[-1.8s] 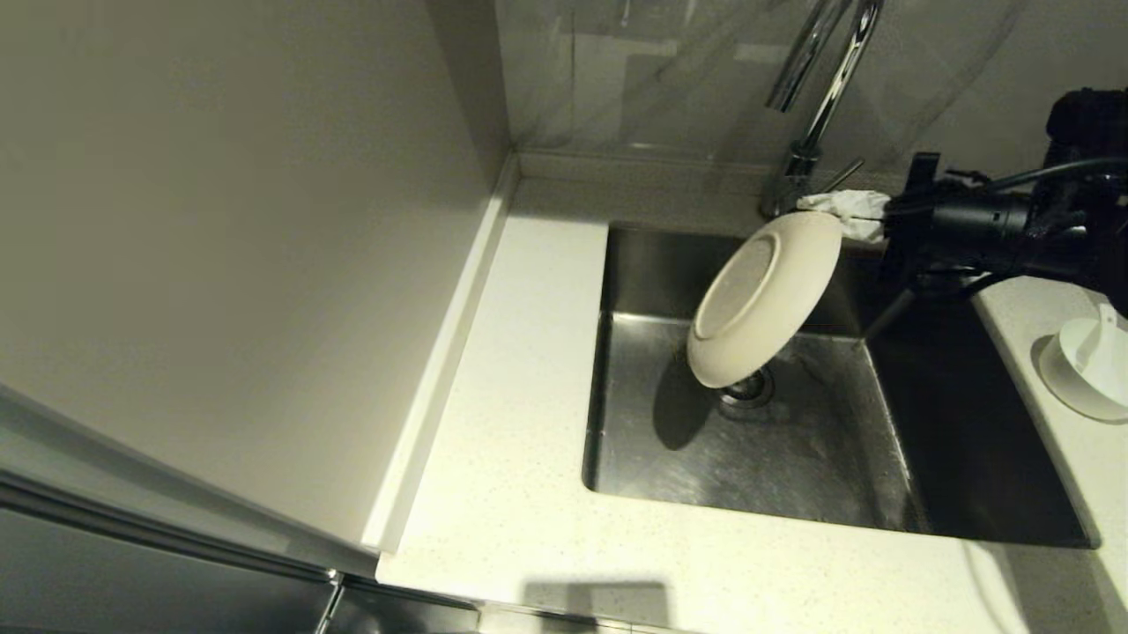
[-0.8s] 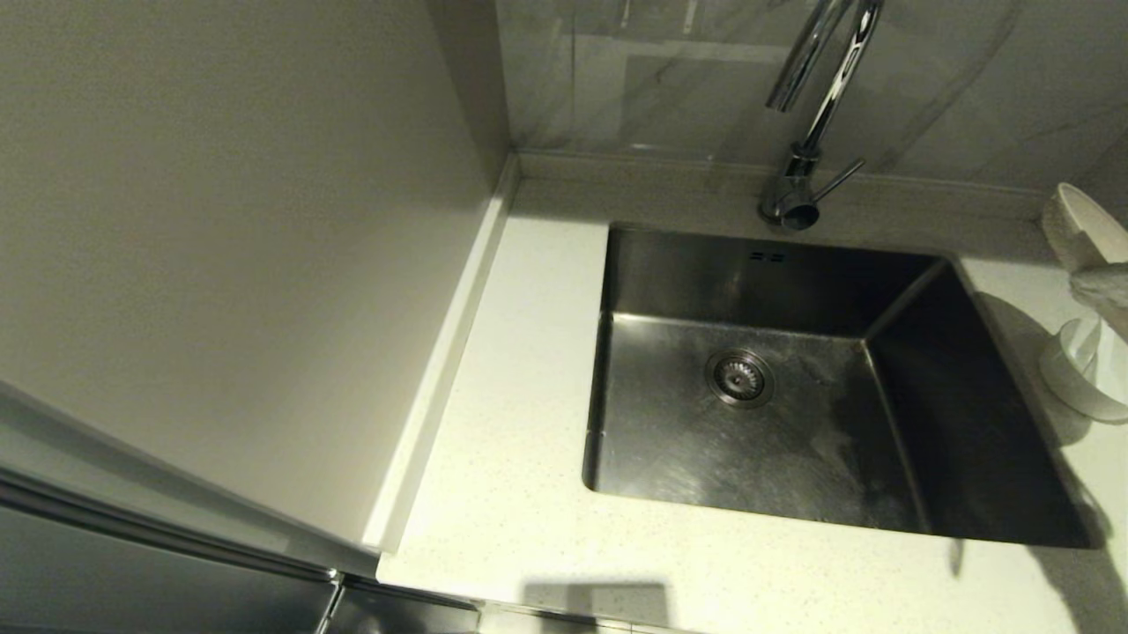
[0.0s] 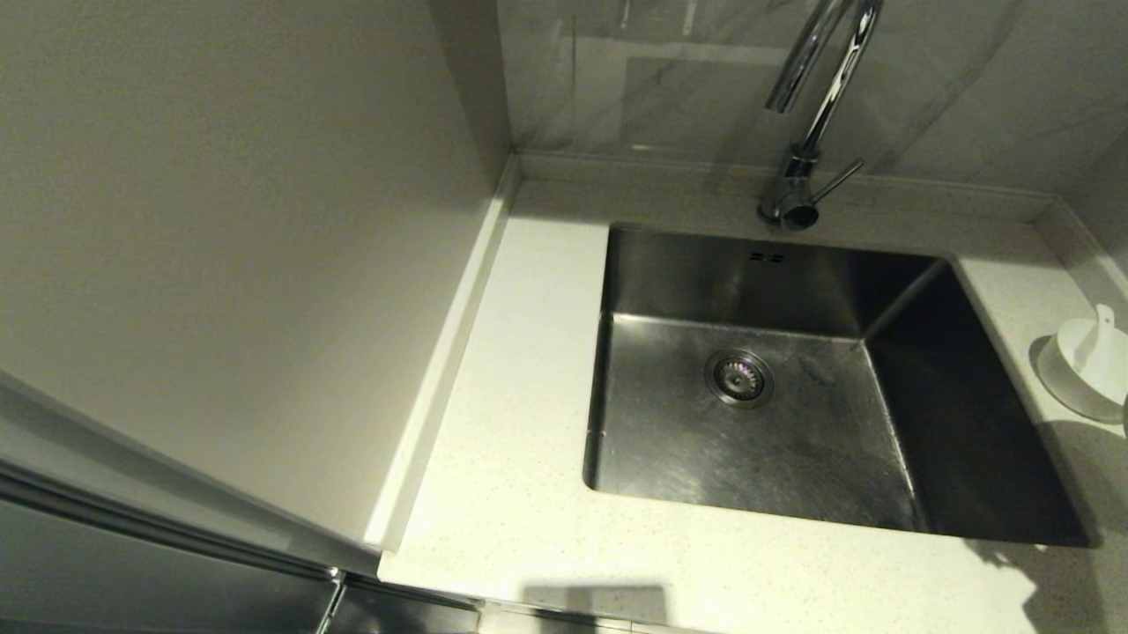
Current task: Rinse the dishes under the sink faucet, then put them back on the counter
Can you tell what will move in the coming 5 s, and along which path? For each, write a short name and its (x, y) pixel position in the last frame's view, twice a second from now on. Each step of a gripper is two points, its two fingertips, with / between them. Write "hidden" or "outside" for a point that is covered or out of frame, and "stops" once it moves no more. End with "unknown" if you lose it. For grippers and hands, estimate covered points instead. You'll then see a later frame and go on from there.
cream plate: (1126, 416) (1121, 468) (1120, 484) (1118, 496) (1113, 504) stops
robot's right gripper: outside outside (1118, 548)/(1121, 546) (1114, 555)/(1117, 553) (1098, 571)/outside (1103, 524)/outside outside (1091, 138)/(1094, 137) (963, 100)/(965, 100) (898, 137)/(900, 137) (868, 116)/(869, 116)

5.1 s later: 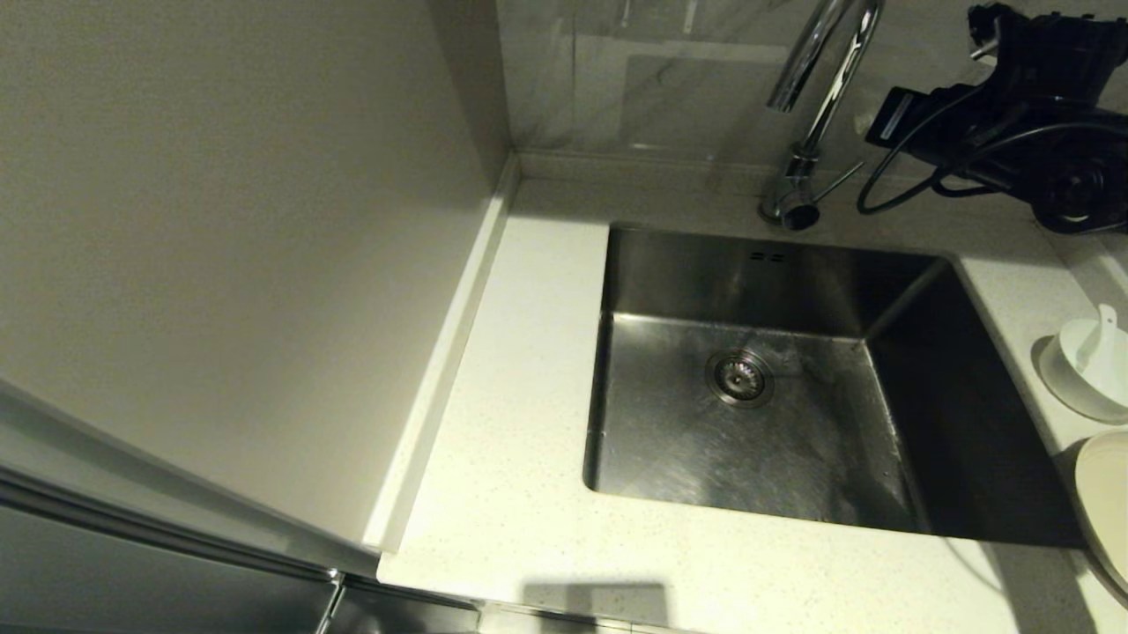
robot's right gripper: (863, 116)/(865, 117) (844, 141)/(845, 142) (842, 150)/(843, 150) (855, 181)/(857, 181) (860, 190)/(862, 190) (887, 149)/(889, 149) (896, 176)/(898, 176) (873, 197)/(875, 196) (854, 207)/(856, 206) (841, 198)/(843, 197) (837, 197)/(839, 197)

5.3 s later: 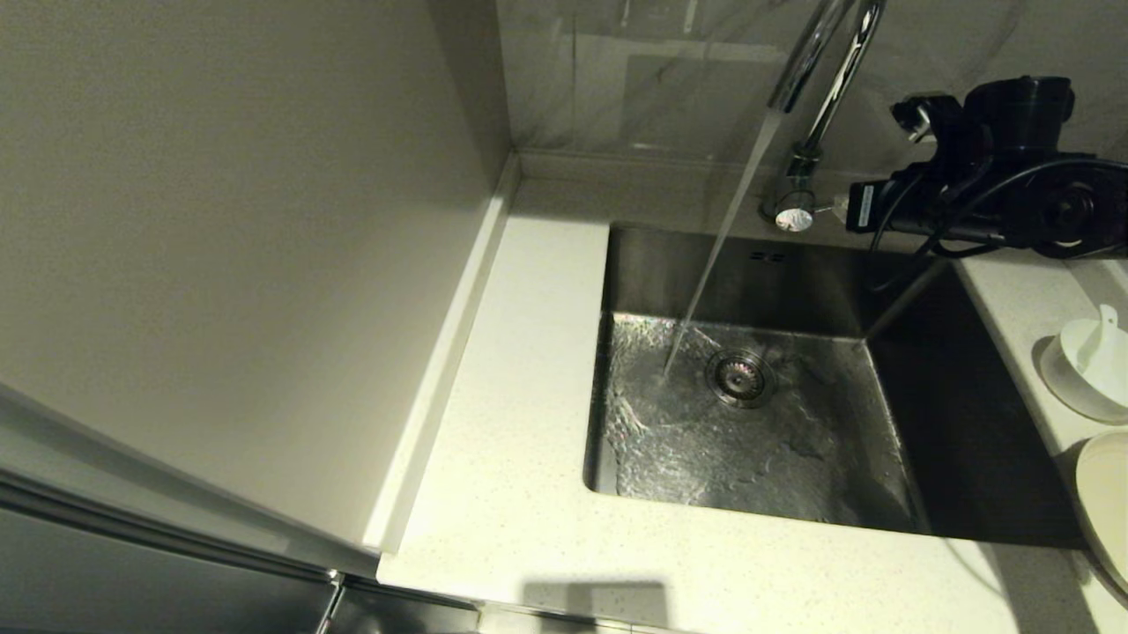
chrome faucet lever: (828, 208) (828, 208) (828, 208) (828, 208) (828, 208) (828, 208) (828, 203) (821, 195) (809, 190) stops
robot's right gripper: (845, 206)/(847, 206) (847, 200)/(848, 199) (833, 195)/(835, 195) (852, 170)/(854, 170) (890, 221)/(892, 220) (878, 226)/(880, 225) (853, 210)/(855, 209) (828, 186)/(830, 185) (813, 179)/(815, 179) (899, 169)/(901, 169) (967, 279)/(969, 279)

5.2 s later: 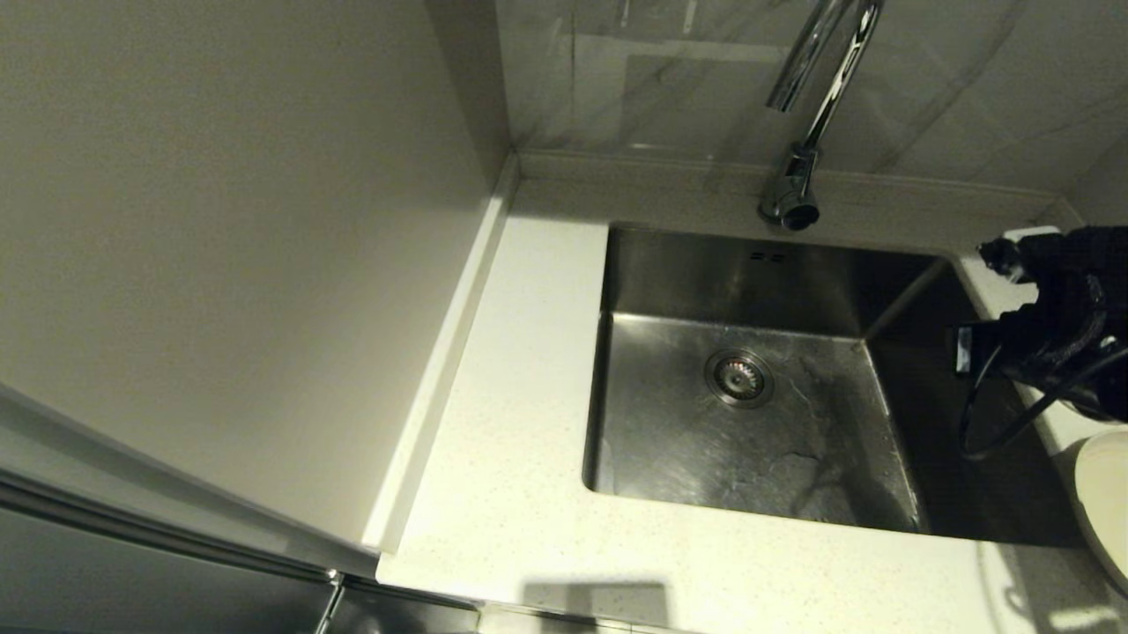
robot's right gripper: (959, 334)/(962, 334) (838, 350)/(840, 349) (776, 357)/(777, 356) (747, 377)/(749, 377) (738, 365)/(740, 365) (739, 361)/(741, 360) (738, 368)/(739, 368) (754, 360)/(755, 360) (738, 365)/(740, 365) (729, 341)/(730, 341) (787, 310)/(788, 309)

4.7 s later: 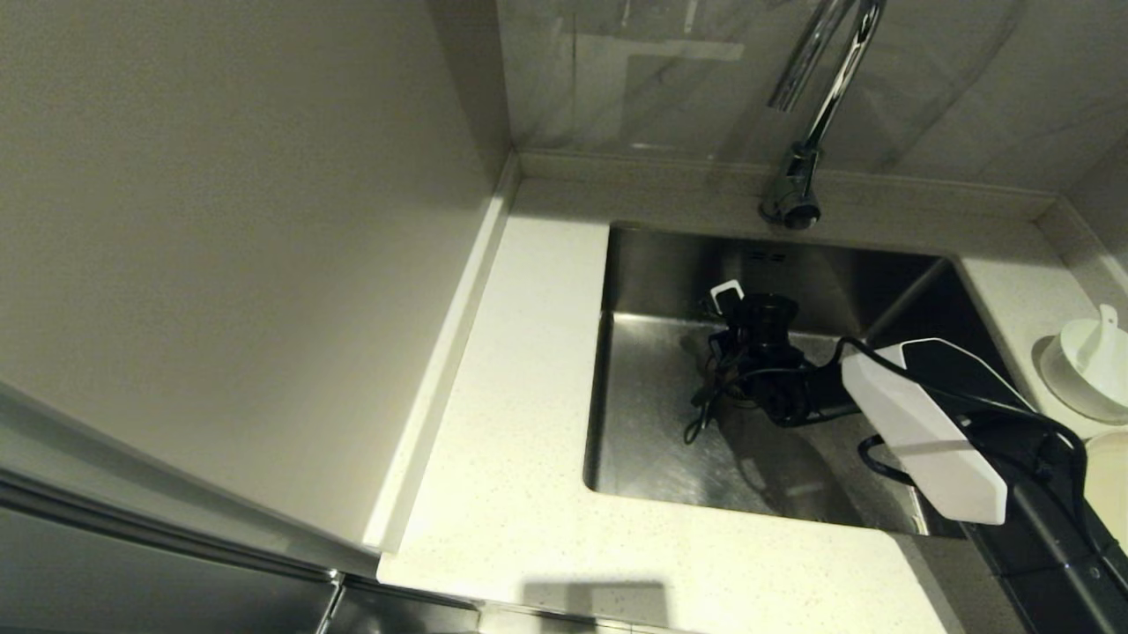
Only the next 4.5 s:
robot's right gripper: (742, 326)/(743, 326) (817, 308)/(819, 308) (977, 298)/(979, 298) outside outside outside outside outside outside outside

